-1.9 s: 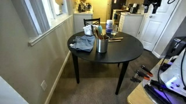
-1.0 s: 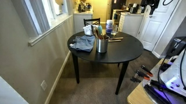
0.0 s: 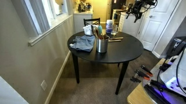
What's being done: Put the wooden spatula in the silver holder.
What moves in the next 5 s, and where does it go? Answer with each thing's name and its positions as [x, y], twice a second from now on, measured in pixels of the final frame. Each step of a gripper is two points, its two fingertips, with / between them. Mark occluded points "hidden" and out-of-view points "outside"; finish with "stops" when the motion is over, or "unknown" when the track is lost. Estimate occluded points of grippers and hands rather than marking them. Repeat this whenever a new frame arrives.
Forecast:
gripper: [135, 23]/[127, 19] [130, 26]/[123, 22] [130, 26]/[123, 23] [131, 26]/[124, 23] [131, 26]/[124, 24] [127, 29]/[120, 27] [125, 32]/[120, 31] [126, 32]/[122, 33] [123, 32]/[120, 34] [119, 34]/[118, 36] [117, 36]/[119, 38]

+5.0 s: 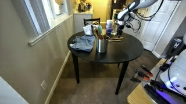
gripper: [117, 36]/[119, 38] [117, 36]/[118, 38] [114, 41]/[116, 42] [112, 40]/[115, 42] [112, 39]/[115, 41] [112, 41]/[115, 42] [112, 41]/[115, 42] [111, 41]/[114, 43] [111, 42]/[113, 43] [111, 42]/[113, 43] [111, 41]/[112, 41]

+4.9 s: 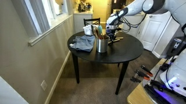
wooden spatula: [110, 42] [109, 38] [107, 35] [107, 33] [107, 31] [109, 28] [109, 25] [109, 23] [105, 21] [101, 20] [99, 20]
gripper: [111, 42]/[112, 42] [110, 37]/[111, 38] [108, 35]/[109, 36] [107, 33]/[108, 34] [105, 32]/[106, 33] [109, 29]/[109, 30] [110, 25]/[111, 26] [108, 23]/[109, 25] [105, 23]/[106, 24] [101, 23]/[102, 24] [97, 21]/[99, 22]

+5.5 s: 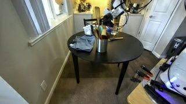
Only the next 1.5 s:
wooden spatula: [98, 21] [99, 28] [99, 34] [98, 35]
gripper: [97, 24]/[99, 25] [99, 29]/[101, 29] [100, 30]/[103, 31] [102, 30]/[108, 31]

